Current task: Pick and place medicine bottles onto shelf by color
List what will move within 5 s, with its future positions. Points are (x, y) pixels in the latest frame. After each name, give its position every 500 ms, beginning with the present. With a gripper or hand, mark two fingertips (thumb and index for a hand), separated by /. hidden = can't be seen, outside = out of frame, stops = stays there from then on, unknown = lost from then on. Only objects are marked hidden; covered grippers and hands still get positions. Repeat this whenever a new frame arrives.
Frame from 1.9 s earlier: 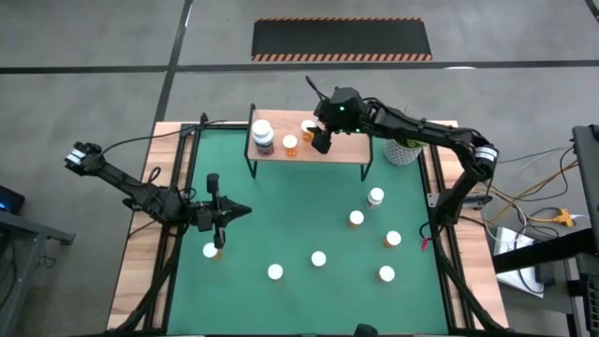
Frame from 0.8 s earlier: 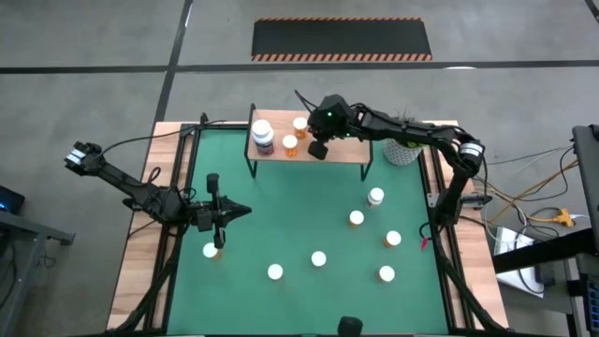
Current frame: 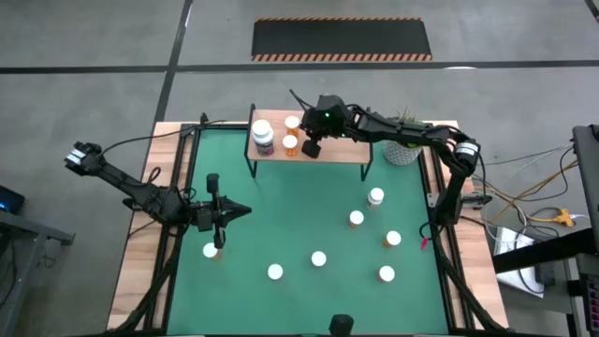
robot's left gripper: (251, 209)/(251, 210) (251, 209)/(251, 210) (251, 209)/(251, 210) (251, 209)/(251, 210) (251, 209)/(251, 210) (251, 209)/(251, 209) (261, 218)/(261, 218) (254, 222)/(254, 222) (226, 244)/(226, 244) (207, 242)/(218, 247) (202, 245)/(218, 253)
robot's right gripper: (299, 126)/(300, 125) (298, 125)/(298, 124) (298, 125)/(298, 124) (303, 129)/(303, 128) (310, 168)/(310, 167) (321, 202)/(321, 201) (331, 212)/(330, 212) (336, 214)/(336, 213) stops

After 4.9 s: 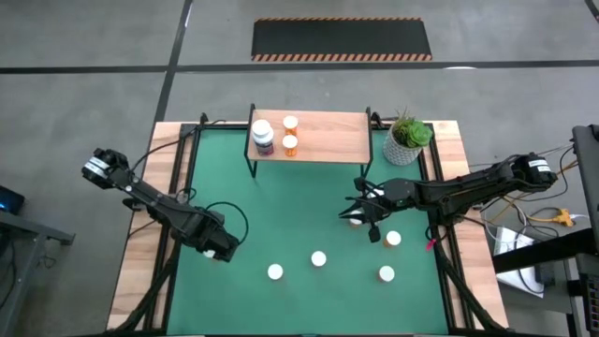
orange pill bottle with white cap: (212, 252) (212, 252) (221, 261) (274, 208) (284, 129) (271, 90) (270, 95) (268, 99) (268, 101) (268, 107) (268, 112)
robot's left gripper: (201, 246)/(217, 253) (203, 246)/(216, 253) (219, 259)/(228, 266) (281, 231)/(281, 244) (274, 109)/(280, 125) (262, 85)/(268, 97) (262, 91)/(266, 103) (261, 94)/(264, 105) (258, 86)/(257, 99) (259, 98)/(261, 110) (261, 105)/(263, 116)

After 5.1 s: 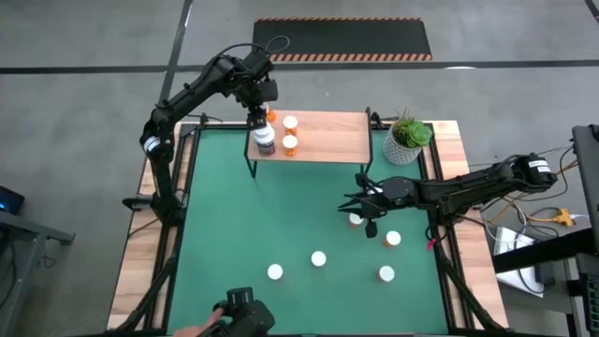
hand on the left: (209, 335)/(222, 309) (208, 335)/(222, 307) (202, 335)/(213, 314) outside outside (187, 335)/(190, 329) (197, 335)/(203, 323) (200, 334)/(207, 317) (197, 335)/(201, 332) outside outside
hand on the right: outside outside outside outside outside (365, 331)/(364, 315) (358, 329)/(357, 311) (354, 332)/(352, 316) (354, 333)/(351, 318) (358, 329)/(356, 313) (358, 330)/(356, 315)
robot's left gripper: (262, 105)/(263, 117) (262, 102)/(264, 116) (258, 96)/(259, 111) (249, 101)/(253, 115) (246, 108)/(247, 112) (245, 109)/(245, 109) (253, 109)/(253, 109) (259, 103)/(259, 103) (255, 113)/(255, 113) (255, 108)/(255, 108) (276, 120)/(276, 121)
robot's right gripper: (337, 210)/(337, 209) (337, 210)/(337, 209) (335, 205)/(335, 204) (333, 176)/(333, 175) (319, 107)/(319, 107) (303, 82)/(303, 81) (300, 83)/(300, 83) (298, 95)/(298, 94) (301, 101)/(301, 100) stops

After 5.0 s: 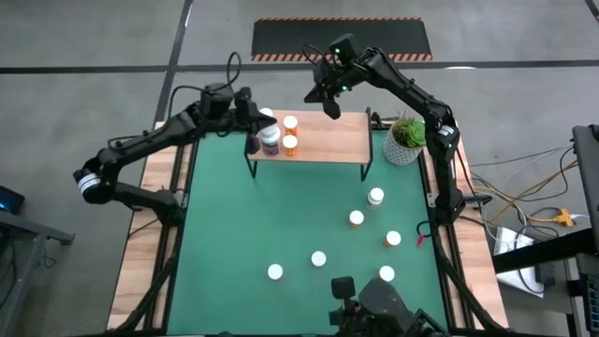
hand on the left: outside outside outside outside outside outside outside (183, 335)/(192, 321) (194, 334)/(202, 318) (202, 330)/(210, 312) (196, 334)/(203, 319)
hand on the right: (358, 330)/(356, 315) (358, 331)/(356, 315) outside (326, 335)/(323, 321) (317, 335)/(314, 322) (310, 334)/(307, 318) (343, 333)/(337, 317) (381, 335)/(375, 324) (395, 335)/(390, 323) stops
robot's left gripper: (276, 120)/(276, 121) (264, 121)/(264, 121) (259, 121)/(259, 121) (251, 130)/(251, 130) (249, 129)/(249, 129) (250, 129)/(250, 129) (244, 110)/(244, 110) (249, 104)/(249, 104) (254, 114)/(254, 114) (262, 105)/(262, 105) (255, 110)/(255, 110)
robot's right gripper: (305, 101)/(305, 100) (305, 102)/(305, 102) (287, 104)/(287, 103) (283, 106)/(283, 105) (275, 109)/(275, 109) (270, 106)/(270, 105) (286, 85)/(286, 84) (311, 86)/(311, 86) (321, 87)/(321, 87) stops

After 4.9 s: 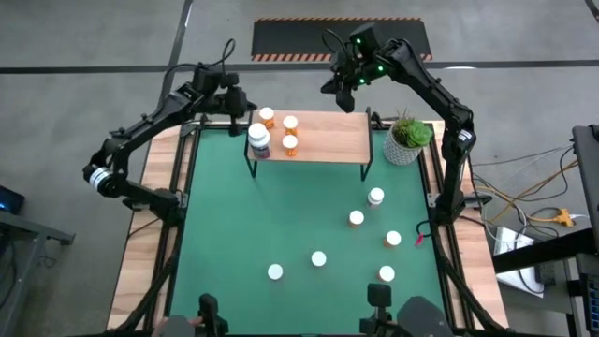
orange pill bottle with white cap: (267, 118) (268, 117) (269, 117) (272, 115) (275, 114) (276, 113) (276, 113) (279, 110) stops
hand on the left: (195, 334)/(202, 319) (200, 332)/(208, 317) (205, 330)/(214, 314) (206, 330)/(215, 313) (207, 329)/(216, 311) (194, 334)/(202, 326) (200, 333)/(209, 318) (217, 327)/(226, 309) (201, 333)/(210, 325) outside outside
hand on the right: (393, 335)/(388, 321) (393, 335)/(388, 322) (392, 335)/(387, 322) (390, 335)/(385, 322) (388, 335)/(384, 322) (371, 333)/(367, 318) (364, 335)/(359, 322) (362, 335)/(357, 325) (344, 332)/(339, 318) (330, 334)/(319, 322) (331, 335)/(319, 326)
robot's left gripper: (256, 106)/(256, 106) (258, 116)/(258, 116) (261, 108)/(261, 108) (258, 116)/(258, 116) (267, 109)/(267, 109) (256, 100)/(256, 100) (259, 107)/(259, 107) (272, 111)/(272, 111) (264, 105)/(264, 105) (254, 106)/(254, 106) (248, 110)/(248, 110)
robot's right gripper: (321, 91)/(321, 91) (321, 92)/(321, 91) (321, 92)/(321, 92) (322, 94)/(322, 94) (322, 95)/(322, 94) (308, 89)/(308, 88) (298, 95)/(298, 94) (301, 97)/(301, 96) (290, 94)/(290, 94) (277, 98)/(277, 98) (280, 104)/(280, 103)

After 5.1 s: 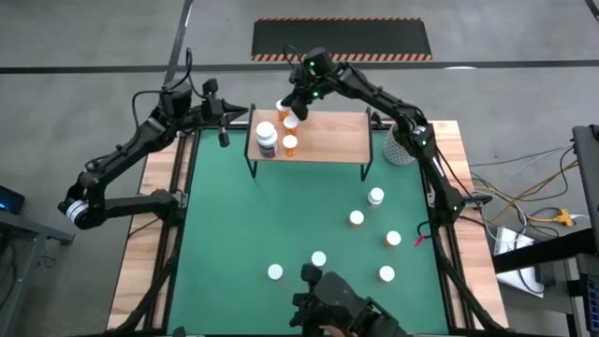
robot's left gripper: (247, 110)/(247, 110) (247, 110)/(247, 110) (247, 110)/(247, 110) (247, 110)/(247, 110) (247, 111)/(247, 111) (247, 111)/(247, 111) (248, 114)/(248, 114) (263, 143)/(263, 143) (273, 152)/(273, 152) (271, 127)/(271, 127) (268, 129)/(268, 129)
robot's right gripper: (282, 103)/(282, 103) (287, 105)/(287, 105) (281, 99)/(281, 98) (285, 106)/(285, 106) (288, 108)/(288, 108) (290, 107)/(290, 106) (290, 101)/(290, 101) (297, 134)/(297, 134) (310, 162)/(310, 161) stops

